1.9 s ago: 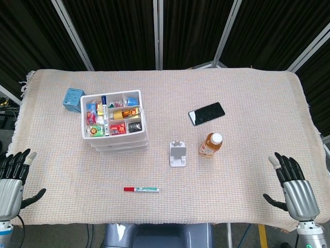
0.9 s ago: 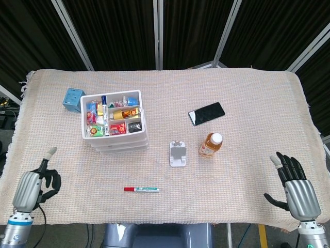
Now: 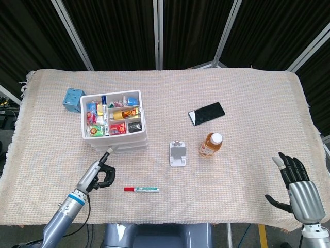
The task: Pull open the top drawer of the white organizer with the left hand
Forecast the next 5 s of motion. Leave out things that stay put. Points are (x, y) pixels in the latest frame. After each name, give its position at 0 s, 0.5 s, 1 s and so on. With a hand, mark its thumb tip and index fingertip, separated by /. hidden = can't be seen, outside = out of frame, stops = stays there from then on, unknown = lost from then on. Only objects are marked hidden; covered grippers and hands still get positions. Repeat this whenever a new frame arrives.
clear plastic drawer: (115, 123) (115, 123) (115, 123) (117, 122) (118, 123) (118, 127) (118, 131) (118, 134) stops
left robot hand: (110, 183)/(117, 147) (119, 178)/(124, 144) (121, 176)/(125, 142) (123, 174)/(127, 141) (125, 174)/(129, 141) (126, 177)/(129, 144) (125, 183)/(127, 150) (121, 188)/(123, 154) (112, 191)/(115, 157) (100, 192)/(106, 155) (94, 188)/(103, 152)
right robot hand: (266, 195)/(273, 158) (266, 196)/(273, 158) (265, 197)/(272, 158) (264, 197)/(271, 159) (263, 197)/(270, 159) (263, 197)/(269, 159) stops

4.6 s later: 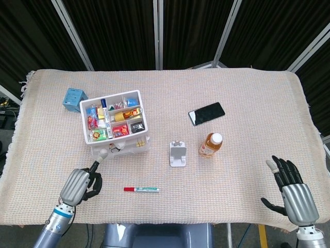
clear plastic drawer: (118, 135) (118, 135) (118, 135) (120, 143) (123, 152) stops
white pom-pom with black ring: (119, 145) (119, 145) (119, 146) (121, 153) (124, 161) stops
small white ball: (104, 151) (105, 151) (106, 151) (108, 159) (111, 170) (110, 171) (111, 171) (114, 172) (115, 172) hidden hidden
left robot hand: (98, 192)/(105, 154) (93, 187)/(103, 152) (94, 184)/(102, 154) (96, 189)/(106, 163) (98, 197)/(111, 175) (97, 189)/(105, 167) (95, 180)/(100, 158) (100, 170)/(106, 152) (111, 166)/(119, 150) (121, 166)/(127, 152) (123, 165)/(129, 155)

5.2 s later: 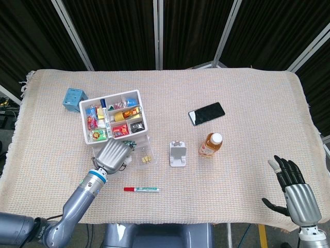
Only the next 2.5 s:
white pom-pom with black ring: (125, 161) (126, 161) (116, 158) (91, 158) (82, 162) (91, 166)
left robot hand: (123, 165)/(129, 156) (124, 164)/(129, 156) (113, 161)/(119, 154) (89, 162)/(93, 154) (74, 163)/(77, 153) (75, 165)/(77, 151)

